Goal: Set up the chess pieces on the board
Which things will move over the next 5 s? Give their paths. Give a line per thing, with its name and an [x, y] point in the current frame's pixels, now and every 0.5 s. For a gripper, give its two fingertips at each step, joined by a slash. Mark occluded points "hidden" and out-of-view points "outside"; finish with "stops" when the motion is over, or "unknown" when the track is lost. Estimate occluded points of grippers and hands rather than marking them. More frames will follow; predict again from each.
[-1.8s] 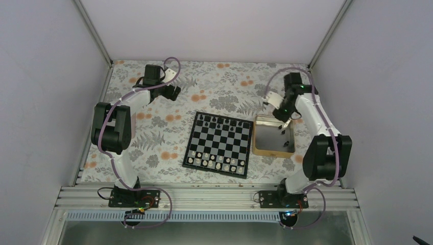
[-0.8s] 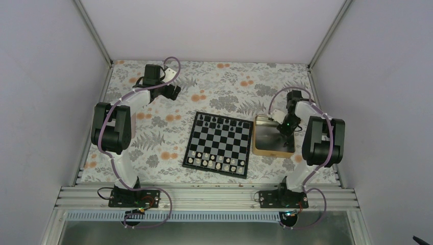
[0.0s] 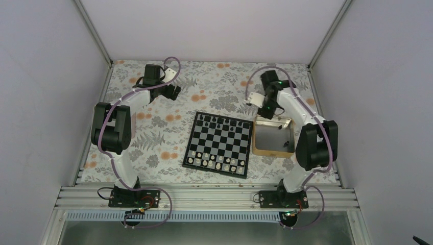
robot's right gripper: [264, 114]/[264, 113] [241, 125]/[241, 125] [238, 131]/[238, 130] [239, 130]/[240, 129] [240, 131]/[241, 128] [247, 126]/[248, 121] [289, 133]/[293, 128] [286, 132]/[290, 127] [282, 130]/[286, 124] [280, 127]/[281, 125] [275, 121]/[276, 121]

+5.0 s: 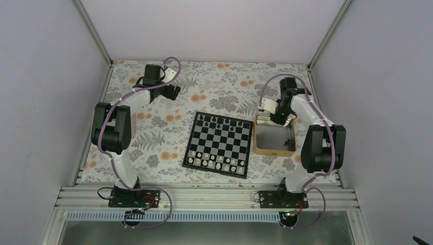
robot's right gripper: [272, 120]/[273, 119] [249, 124]/[249, 123] [242, 132]/[242, 131] [244, 131]/[244, 130] [245, 131]/[245, 129] [248, 130]/[249, 125] [284, 132]/[286, 124] [289, 140]/[290, 132] [288, 141]/[289, 135] [288, 144]/[288, 138] [288, 142]/[288, 141]

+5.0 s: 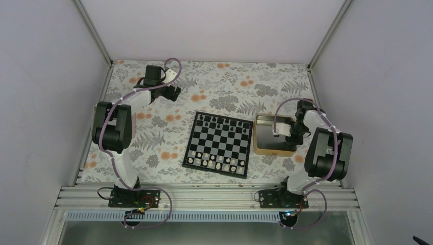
black chess rook: [287, 143] hidden hidden hidden [246, 125] stops
robot's right gripper: [288, 142]/[288, 141] [283, 122]/[283, 120] [255, 123]/[255, 122] [248, 122]/[248, 121] [247, 123]/[247, 122] [247, 124]/[246, 121] [247, 122]/[246, 118] [257, 113]/[258, 107] [221, 121]/[221, 115] [214, 127]/[214, 123] [214, 125]/[213, 122]

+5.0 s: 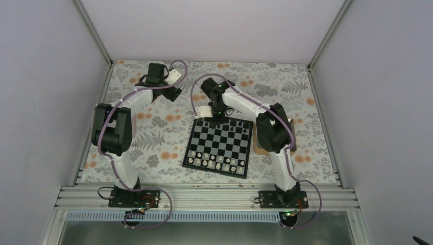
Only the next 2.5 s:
robot's right gripper: [214, 126]/[213, 122] [213, 126]/[213, 122] [213, 126]/[213, 124] [213, 127]/[213, 123] [214, 123]/[213, 118] [241, 104]/[247, 84]

